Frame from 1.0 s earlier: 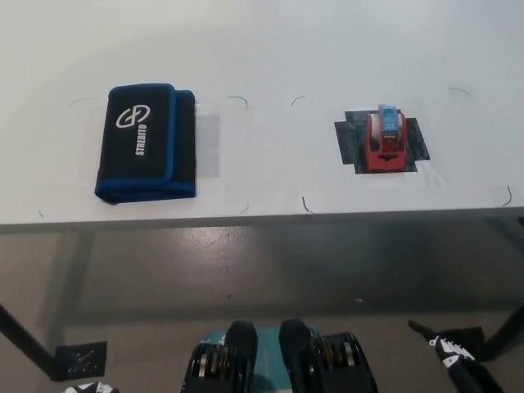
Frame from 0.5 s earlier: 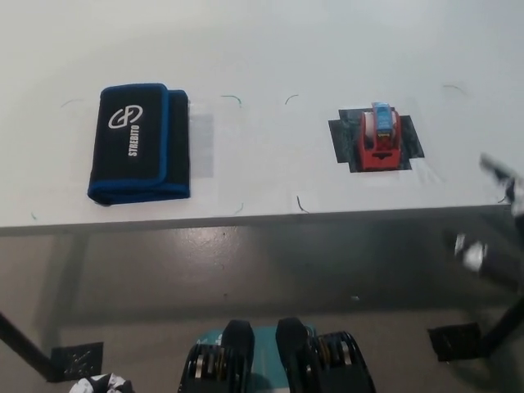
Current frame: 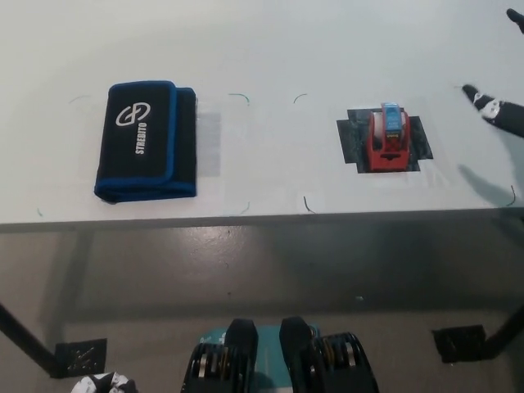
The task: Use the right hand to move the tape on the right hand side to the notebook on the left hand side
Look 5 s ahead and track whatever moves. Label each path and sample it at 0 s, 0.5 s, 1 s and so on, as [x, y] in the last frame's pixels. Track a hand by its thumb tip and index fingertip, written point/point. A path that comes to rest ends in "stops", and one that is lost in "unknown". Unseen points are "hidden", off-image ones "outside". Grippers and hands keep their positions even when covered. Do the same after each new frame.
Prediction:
red tape dispenser: [388, 139] [387, 138] [387, 138] [387, 138] [375, 138] [337, 135] [325, 129] [322, 120] [317, 114] stops
right robot hand: [463, 87]/[508, 11] [454, 133]/[490, 72] [426, 156]/[456, 101] [403, 175]/[429, 127] [379, 178]/[399, 134] [335, 182]/[359, 126] [320, 186]/[346, 127] [313, 169]/[336, 112] [298, 120]/[319, 61] [295, 106]/[315, 48] [295, 125]/[315, 66]

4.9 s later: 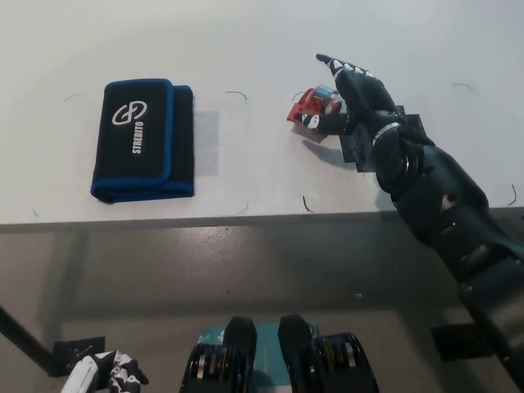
red tape dispenser: [315, 111] [315, 112] [316, 113] [247, 133] [224, 139] [230, 140] [222, 146] [217, 150] stops
right robot hand: [295, 116]/[316, 56] [294, 154]/[313, 96] [294, 156]/[315, 97] [225, 171]/[246, 113] [206, 184]/[226, 122] [225, 165]/[246, 97] [266, 173]/[287, 94] [341, 246]/[367, 160] [412, 354]/[442, 270] [409, 385]/[435, 304] [401, 390]/[426, 308]
left robot hand: [147, 382]/[120, 388] [148, 379]/[120, 387] [148, 379]/[120, 387] [152, 373]/[123, 382] [154, 373]/[124, 382] [152, 374]/[123, 383] [152, 376]/[123, 384] [150, 381]/[124, 386] [148, 388]/[123, 390] [147, 391]/[122, 391] outside

